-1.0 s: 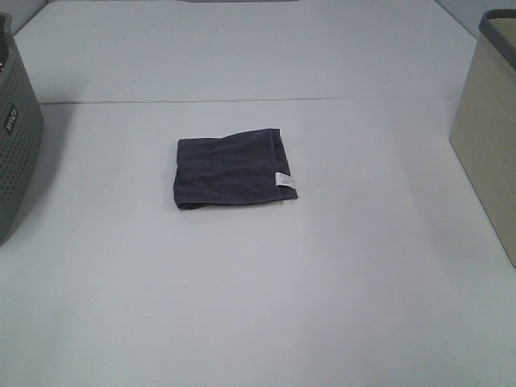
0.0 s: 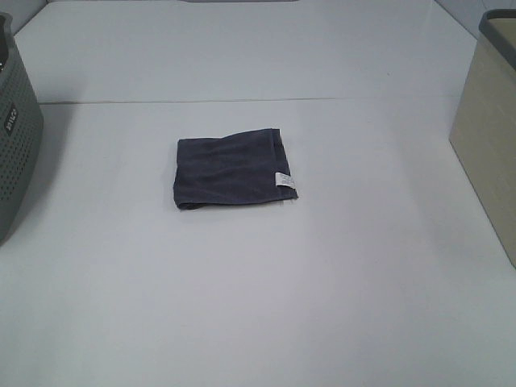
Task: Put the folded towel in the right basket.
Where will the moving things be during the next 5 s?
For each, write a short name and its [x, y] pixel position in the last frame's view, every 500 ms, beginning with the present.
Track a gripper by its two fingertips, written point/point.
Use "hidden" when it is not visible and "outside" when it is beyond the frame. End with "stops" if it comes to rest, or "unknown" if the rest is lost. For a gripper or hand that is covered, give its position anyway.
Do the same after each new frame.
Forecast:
folded dark towel: [232, 169] [232, 169] [232, 169] [232, 169] [232, 169] [232, 169] [232, 169] [232, 169] [232, 169] [227, 170] [202, 173]
black robot gripper: outside outside outside outside outside outside outside outside [278, 120]/[324, 147] [264, 141]/[307, 165] [205, 163]/[243, 170]

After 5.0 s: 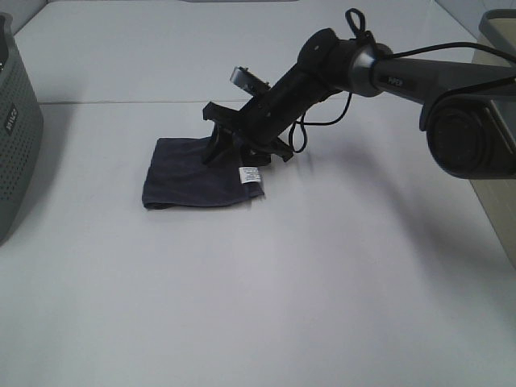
folded dark towel: [202, 173] [200, 163] [327, 13] hidden hidden hidden hidden hidden hidden hidden hidden
black robot gripper: [205, 163]/[243, 170] [214, 174]/[223, 173] outside outside outside outside outside outside outside outside outside

